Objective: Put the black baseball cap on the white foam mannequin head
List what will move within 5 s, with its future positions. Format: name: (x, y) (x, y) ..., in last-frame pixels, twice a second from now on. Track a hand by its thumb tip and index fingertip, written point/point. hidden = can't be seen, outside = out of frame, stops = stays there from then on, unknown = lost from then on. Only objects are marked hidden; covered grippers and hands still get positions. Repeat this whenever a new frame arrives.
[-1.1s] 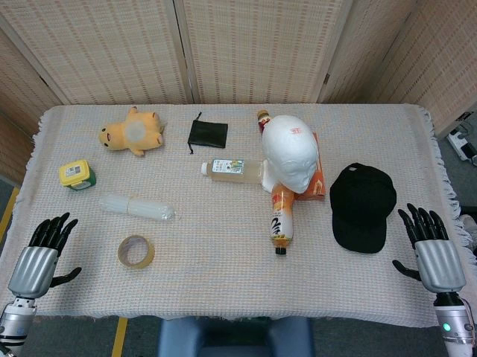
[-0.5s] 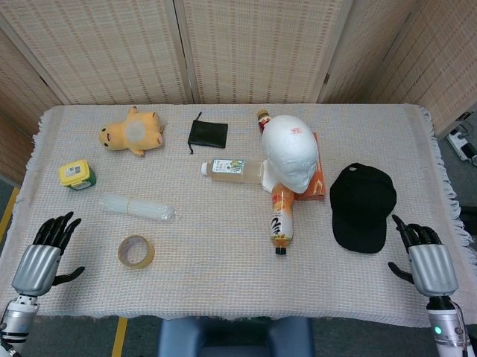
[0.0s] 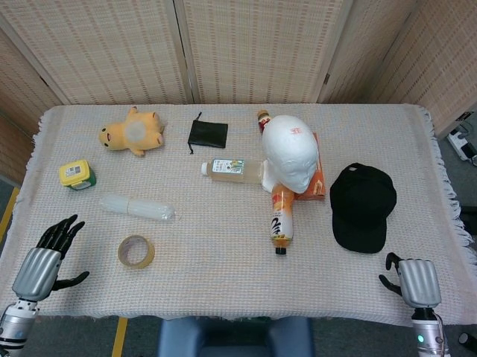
black baseball cap: (362, 207) (362, 207) (362, 207) (362, 207) (362, 205) (363, 200) (375, 184) (381, 166) (350, 149) (309, 123) (289, 144)
left robot hand: (89, 272)/(84, 222) (83, 274)/(76, 222) (83, 272)/(74, 220) (83, 272)/(74, 220) (82, 271)/(73, 219) (81, 270)/(71, 218) (81, 269)/(70, 217) (81, 268)/(70, 217) (79, 266)/(67, 214) (76, 263)/(63, 211) (75, 263)/(60, 211)
right robot hand: (379, 276)/(388, 268) (370, 269)/(382, 244) (360, 257)/(372, 238) (354, 250)/(364, 237) (359, 244)/(367, 229) (365, 238)/(375, 222) (378, 218)/(387, 207) (383, 191)/(388, 182) (347, 172)/(356, 156) (298, 148)/(315, 132) (277, 175)/(283, 158)

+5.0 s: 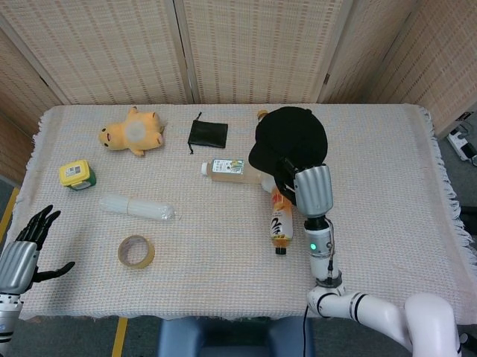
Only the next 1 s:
right robot hand: (277, 175)/(283, 158) (286, 187)/(290, 159) (331, 215)/(336, 173)

